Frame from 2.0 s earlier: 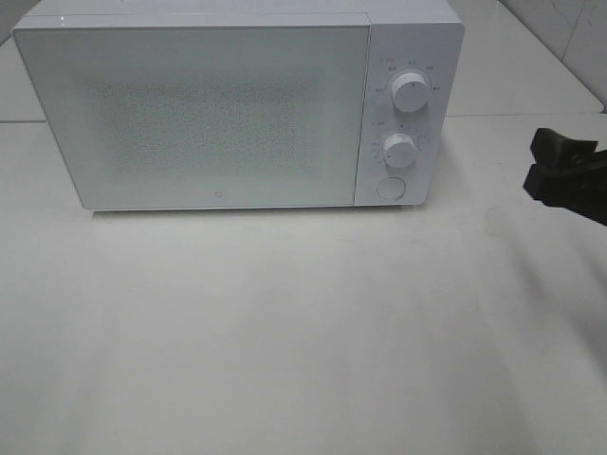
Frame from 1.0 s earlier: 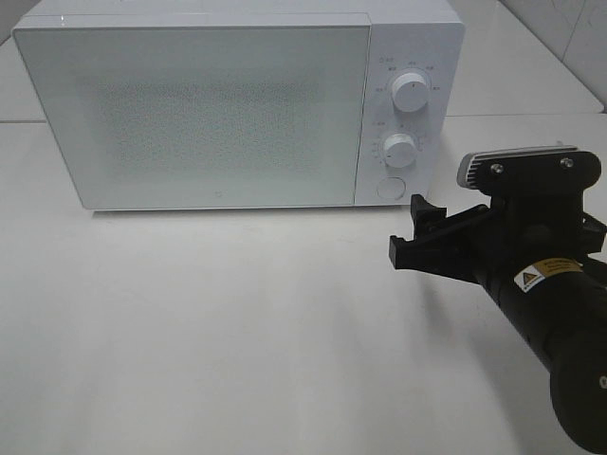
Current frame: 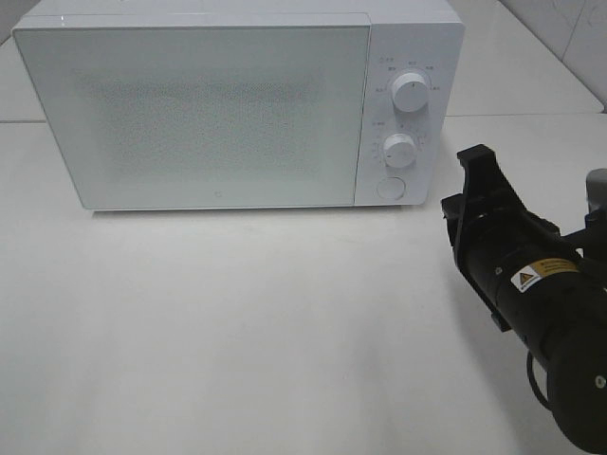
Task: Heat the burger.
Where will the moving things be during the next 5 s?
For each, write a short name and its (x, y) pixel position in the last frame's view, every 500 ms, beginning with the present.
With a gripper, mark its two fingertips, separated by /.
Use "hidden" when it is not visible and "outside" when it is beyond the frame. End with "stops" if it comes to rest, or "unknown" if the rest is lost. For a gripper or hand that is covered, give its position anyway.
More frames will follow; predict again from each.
white microwave door: (201, 118) (201, 118) (201, 118) (201, 118) (201, 118) (201, 118) (201, 118) (200, 123) (193, 152) (151, 191) (140, 197)
right gripper: (448, 199)/(453, 221) (434, 203)/(437, 216) (420, 204)/(420, 210) (404, 194)/(404, 199) (394, 190)/(394, 196) (393, 189)/(393, 195) (392, 188)/(392, 193) stops

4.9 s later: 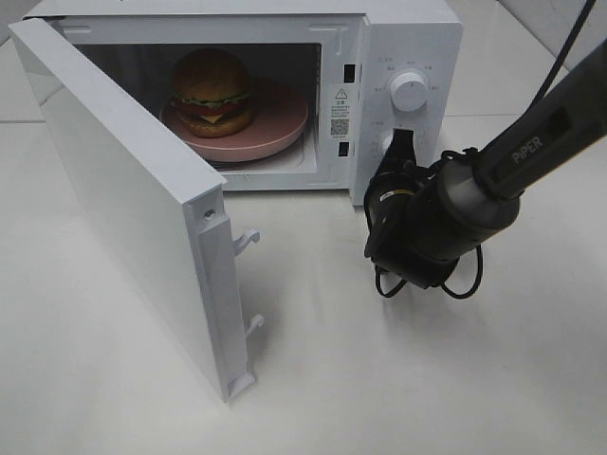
right gripper: (388, 185)/(388, 191) (390, 185)/(390, 191) (391, 189)/(391, 195) (373, 204)/(376, 209) (367, 230)/(373, 235) (376, 230)/(386, 234) (387, 215)/(400, 226) (395, 191)/(411, 217) (395, 177)/(415, 208) (349, 172)/(366, 204) (304, 166)/(317, 200)

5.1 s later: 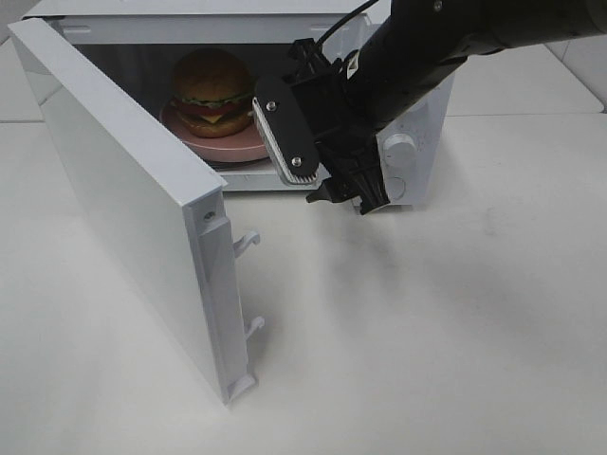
burger: (212, 93) (212, 93) (212, 93) (212, 93) (212, 93) (212, 93) (212, 93) (215, 92) (213, 106) (205, 113) (206, 115)
pink plate: (234, 119) (234, 119) (234, 119) (234, 119) (234, 119) (234, 119) (234, 119) (237, 118) (238, 129) (234, 136) (237, 140)
right gripper: (295, 165)/(307, 199) (277, 158)/(287, 192) (261, 155)/(269, 188) (246, 152)/(251, 184) (239, 151)/(244, 181) (233, 154)/(236, 180) (234, 158)/(236, 169) (237, 157)/(238, 165) (245, 169)/(247, 177) (255, 176)/(257, 184) (267, 180)/(270, 189)

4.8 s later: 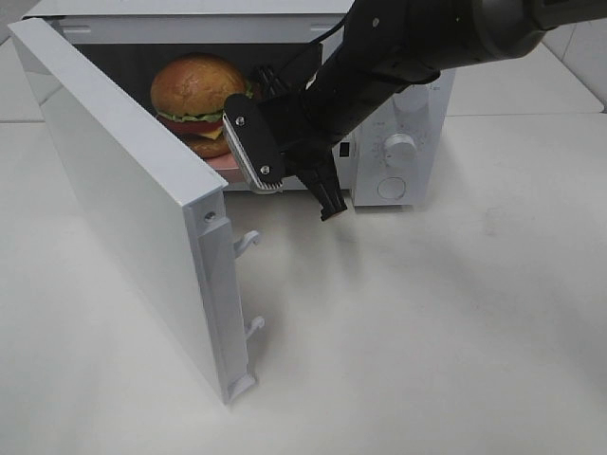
burger: (202, 107) (211, 126) (242, 142) (292, 162) (348, 172) (403, 176) (463, 180) (539, 164) (598, 141) hidden hidden
pink plate: (232, 132) (243, 151) (275, 170) (323, 196) (379, 215) (441, 227) (504, 236) (569, 222) (605, 192) (605, 188) (605, 210)
right gripper: (260, 172)/(262, 180) (279, 193)/(281, 202) (311, 218)/(314, 229) (360, 251)/(366, 269) (416, 278)/(425, 301) (477, 302)/(487, 327) (539, 316)/(548, 343) (574, 314)/(582, 342) outside outside (605, 274)/(605, 293)

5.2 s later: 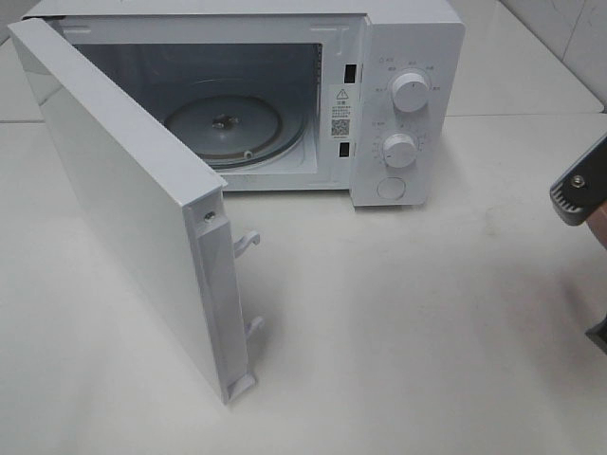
pink plate: (605, 223) hidden hidden hidden hidden (605, 343) stops
right gripper: (605, 274)/(605, 293) (605, 292)/(605, 310) (603, 309)/(601, 326) (593, 324)/(587, 339) (583, 338)/(573, 351) (576, 343)/(556, 357) (573, 332)/(534, 351) (582, 332)/(533, 351) (593, 335)/(573, 354) (587, 325)/(605, 351) outside

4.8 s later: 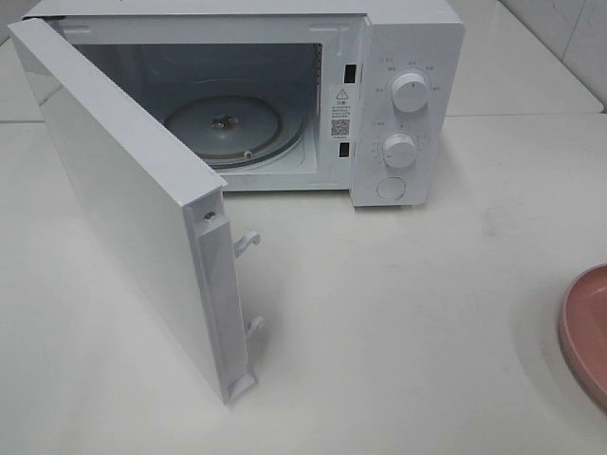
white microwave door: (140, 197) (140, 197) (140, 197) (140, 197) (140, 197) (140, 197) (140, 197) (140, 197) (140, 197) (140, 197) (160, 185)
left gripper: outside outside outside outside outside outside outside outside outside (20, 154)/(23, 208) (84, 151)/(86, 203)

